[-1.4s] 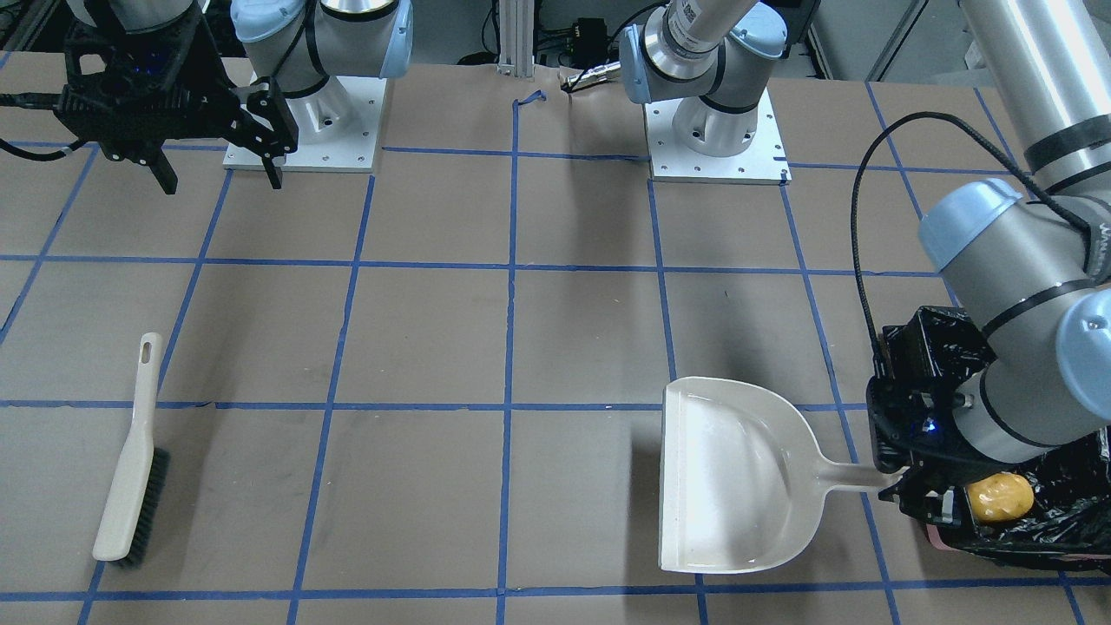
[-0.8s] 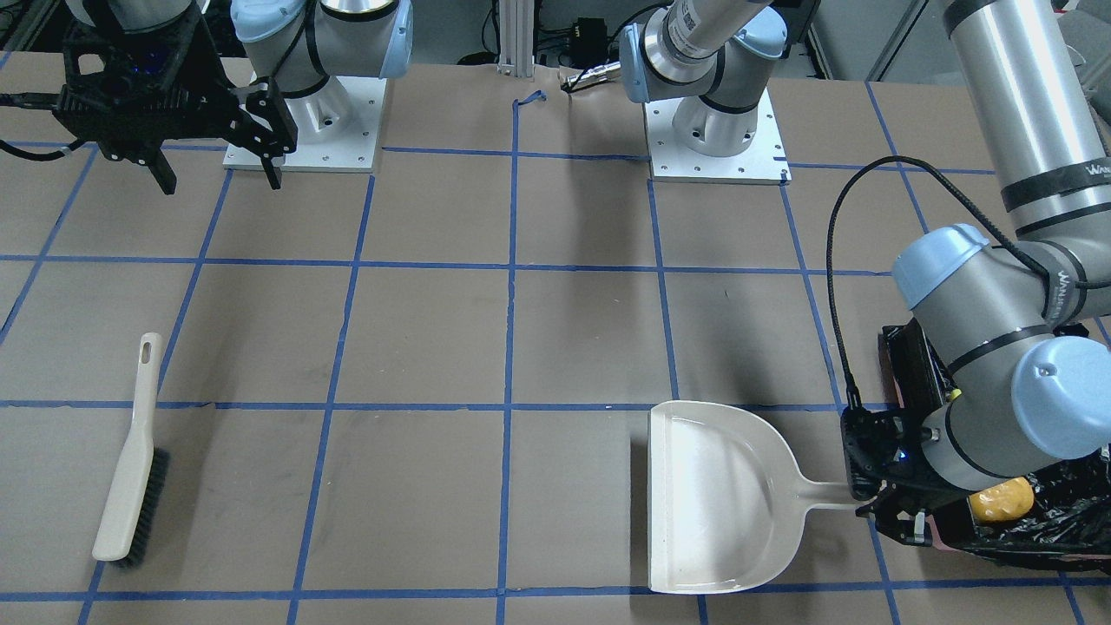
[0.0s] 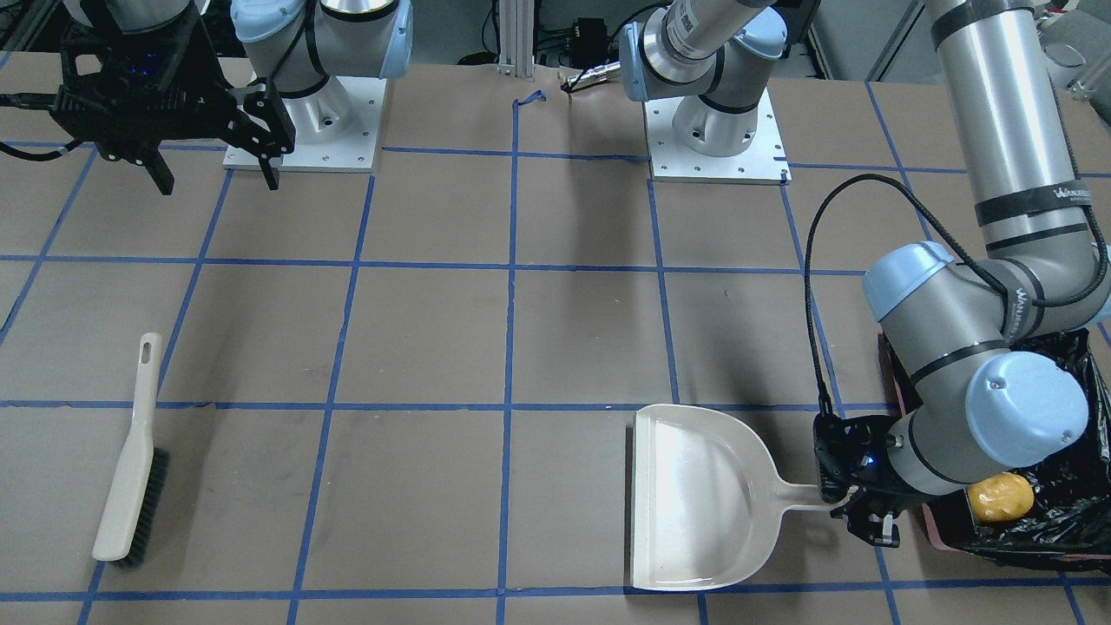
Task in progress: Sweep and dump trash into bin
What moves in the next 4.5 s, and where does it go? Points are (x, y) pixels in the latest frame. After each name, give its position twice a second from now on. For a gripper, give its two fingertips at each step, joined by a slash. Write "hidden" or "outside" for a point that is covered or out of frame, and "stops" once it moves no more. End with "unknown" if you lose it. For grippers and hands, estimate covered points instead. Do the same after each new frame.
robot's left gripper: (833, 515)/(830, 489) (826, 517)/(823, 489) (825, 522)/(819, 485) (817, 516)/(800, 472) (840, 458)/(790, 409) (878, 352)/(789, 321) (864, 257)/(775, 243) (847, 234)/(759, 225) stops

